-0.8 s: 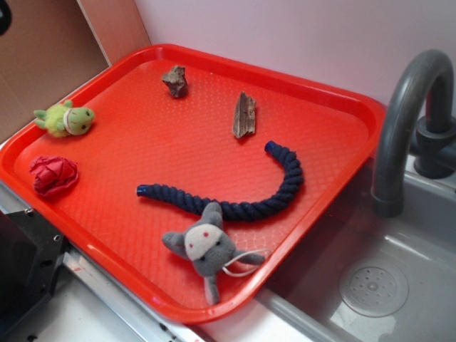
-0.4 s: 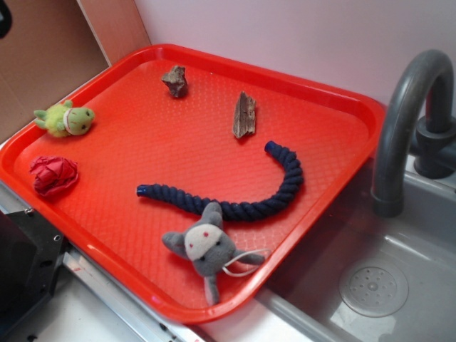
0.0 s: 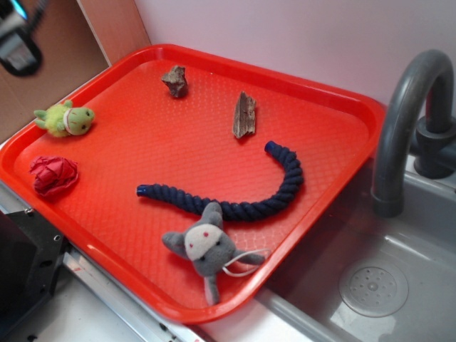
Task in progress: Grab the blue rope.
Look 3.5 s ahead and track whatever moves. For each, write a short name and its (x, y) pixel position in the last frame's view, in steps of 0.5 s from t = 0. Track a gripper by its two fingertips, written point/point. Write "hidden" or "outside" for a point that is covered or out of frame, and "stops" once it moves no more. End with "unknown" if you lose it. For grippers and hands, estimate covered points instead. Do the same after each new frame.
dark blue rope: (244, 209) (244, 209) (244, 209) (244, 209) (244, 209) (244, 209) (242, 156) (158, 31)
robot's right gripper: (21, 28)/(38, 60) (142, 82)/(126, 128) (187, 135)/(162, 181) (206, 167)/(183, 211) (209, 185)/(186, 224) (203, 197)/(191, 218) (195, 127)/(188, 145) (95, 7)/(98, 16)

